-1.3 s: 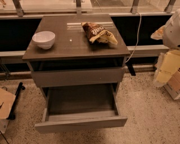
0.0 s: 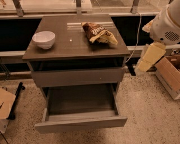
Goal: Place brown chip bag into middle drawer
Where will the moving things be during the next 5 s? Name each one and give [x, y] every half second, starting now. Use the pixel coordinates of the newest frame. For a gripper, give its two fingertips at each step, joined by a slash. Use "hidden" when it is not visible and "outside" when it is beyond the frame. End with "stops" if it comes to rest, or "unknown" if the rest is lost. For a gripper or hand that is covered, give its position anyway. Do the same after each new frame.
brown chip bag: [98, 33] [98, 33] [98, 33] [98, 33] [98, 33] [98, 33] [98, 33] [98, 33] [98, 33] [97, 31] [95, 29]
robot gripper with yellow fingers: [138, 72]/[143, 29] [126, 70]/[135, 31] [114, 63]/[126, 30] [101, 52]/[117, 27] [97, 48]/[114, 27] [97, 47]/[114, 29] [98, 46]/[113, 32] [98, 45]/[110, 34] [100, 41]/[106, 35] [101, 36]/[104, 32] [101, 31]/[102, 28]

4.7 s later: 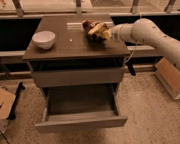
brown chip bag: [96, 30] [95, 30] [94, 33] [94, 53] [97, 66] [99, 69] [95, 72] [91, 80] [90, 90] [93, 98] [95, 102]
robot gripper with yellow fingers: [102, 34]/[103, 31] [101, 31]/[103, 28] [103, 31]/[105, 28] [106, 54]/[107, 49] [107, 65]/[108, 61] [106, 67]/[108, 62] [101, 70]/[103, 66] [96, 77]/[98, 74] [95, 88]/[96, 84] [97, 96]/[98, 93] [98, 100]/[99, 97]

